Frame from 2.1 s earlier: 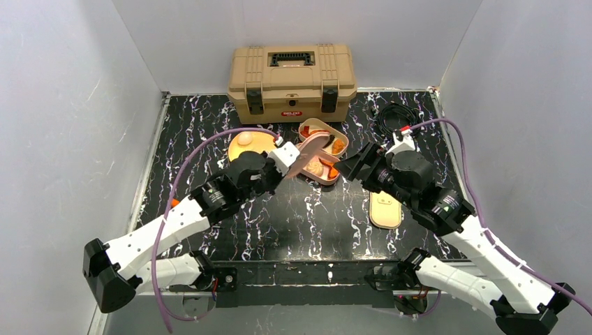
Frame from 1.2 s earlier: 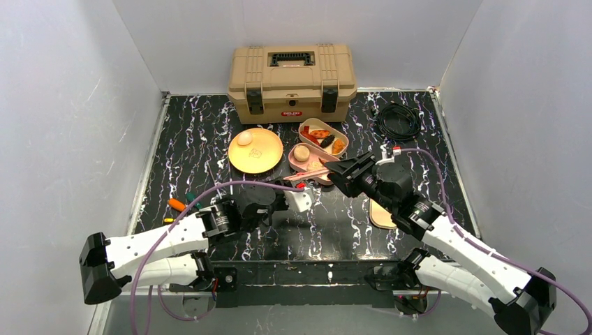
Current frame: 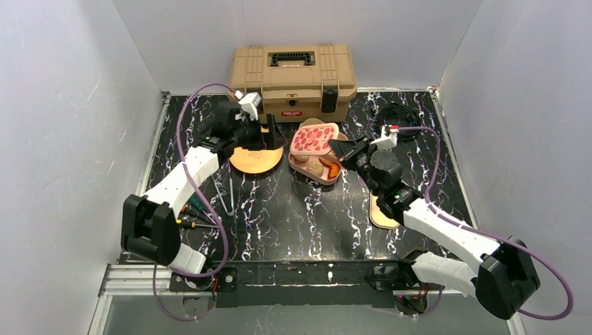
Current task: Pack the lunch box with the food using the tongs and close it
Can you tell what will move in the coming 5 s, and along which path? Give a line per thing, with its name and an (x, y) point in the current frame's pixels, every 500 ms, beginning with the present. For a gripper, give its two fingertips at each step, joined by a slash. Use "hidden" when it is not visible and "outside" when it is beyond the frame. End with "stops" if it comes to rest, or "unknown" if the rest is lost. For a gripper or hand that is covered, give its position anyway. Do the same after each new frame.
pink lid with strawberry pattern: (314, 139) (313, 139) (312, 147) (315, 154) (319, 160) stops
robot's left gripper: (266, 142)/(288, 141) (279, 144)/(297, 137) (286, 150)/(300, 145) (291, 152)/(305, 148) (294, 157)/(308, 155) (292, 159)/(308, 158) stops
robot's right gripper: (332, 141)/(332, 141) (328, 141)/(328, 141) (327, 149)/(327, 149) (332, 159)/(332, 160) (332, 172)/(337, 179) (339, 179)/(352, 191) (326, 169)/(347, 175) (319, 180)/(341, 176) (323, 179)/(344, 174) (320, 182)/(342, 177) (317, 176)/(341, 173)

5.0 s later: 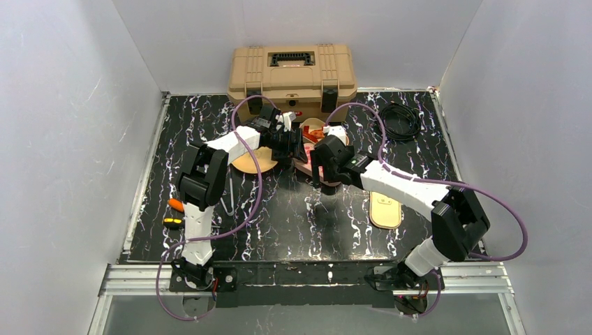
pink lid with strawberry pattern: (318, 162) (318, 162) (319, 161) (319, 160) (319, 160) (311, 168) (303, 172) stops
pink lunch box with food: (318, 166) (318, 166) (319, 164) (319, 163) (319, 163) (311, 171) (303, 175) stops
robot's left gripper: (292, 162)/(308, 160) (292, 162)/(307, 160) (293, 162)/(307, 160) (293, 161)/(309, 159) (293, 162)/(309, 159) (290, 165)/(307, 162) (282, 173)/(300, 170) (285, 174)/(296, 172) (290, 176)/(296, 175) (292, 176)/(294, 175) (296, 175)/(297, 174)
robot's right gripper: (318, 176)/(342, 172) (321, 177)/(340, 175) (321, 172)/(338, 171) (323, 160)/(345, 159) (323, 154)/(342, 153) (313, 172)/(329, 171) (308, 194)/(326, 193) (313, 185)/(331, 187) (317, 189)/(333, 191) stops

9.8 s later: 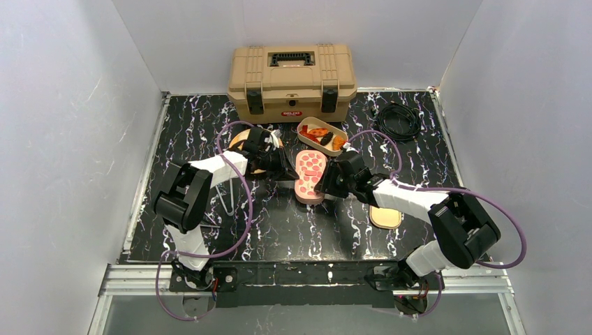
robot's left gripper: (297, 178)/(299, 177) (296, 179)/(298, 178) (285, 178)/(297, 176) (287, 179)/(300, 177) (290, 173)/(303, 172) (297, 163)/(306, 162) (298, 160)/(304, 160) (294, 163)/(305, 162) (286, 171)/(298, 170) (294, 176)/(299, 175) (293, 176)/(299, 175)
robot's right gripper: (315, 187)/(325, 190) (316, 188)/(325, 191) (316, 188)/(326, 190) (315, 177)/(330, 180) (315, 167)/(333, 169) (318, 163)/(332, 167) (314, 162)/(325, 166) (316, 163)/(327, 167) (327, 164)/(341, 168) (336, 167)/(350, 171) (337, 173)/(352, 177)

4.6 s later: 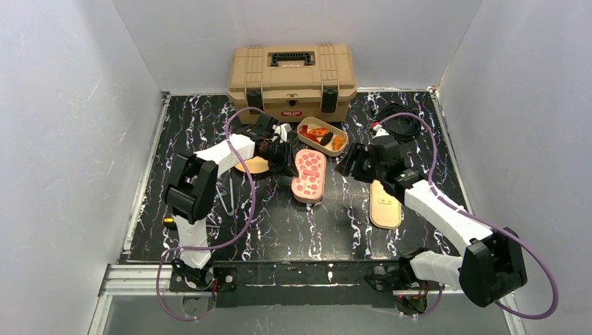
robot's left gripper: (294, 176)/(299, 175) (293, 176)/(298, 175) (296, 175)/(297, 174) (301, 173)/(302, 173) (297, 174)/(299, 173) (297, 177)/(302, 175) (302, 174)/(306, 172) stops
robot's right gripper: (336, 168)/(351, 172) (337, 173)/(352, 177) (338, 175)/(352, 180) (338, 175)/(352, 179) (338, 175)/(352, 179) (338, 175)/(352, 180) (337, 175)/(352, 180) (339, 176)/(353, 181) stops

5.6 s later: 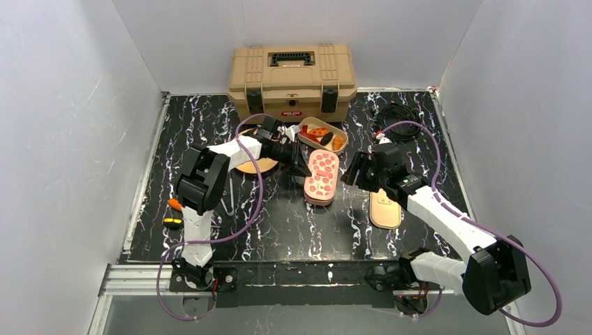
pink lid with strawberry pattern: (321, 175) (320, 176) (319, 176) (319, 177) (317, 177) (312, 180) (309, 184) stops
pink lunch box with food: (321, 179) (320, 179) (319, 179) (319, 180) (317, 180) (312, 182) (309, 187) stops
robot's left gripper: (309, 176)/(311, 175) (307, 176)/(313, 174) (298, 173)/(308, 172) (299, 175)/(311, 173) (301, 176)/(309, 175) (297, 177)/(305, 177) (301, 181)/(310, 180) (290, 171)/(306, 173) (282, 197)/(298, 192) (288, 197)/(302, 189) (284, 207)/(299, 199)
robot's right gripper: (342, 178)/(357, 182) (342, 178)/(357, 182) (341, 180)/(357, 184) (330, 180)/(347, 185) (318, 181)/(333, 186) (307, 187)/(321, 191) (300, 204)/(319, 206) (334, 172)/(355, 173) (326, 170)/(339, 170) (325, 195)/(339, 194) (328, 173)/(346, 173)

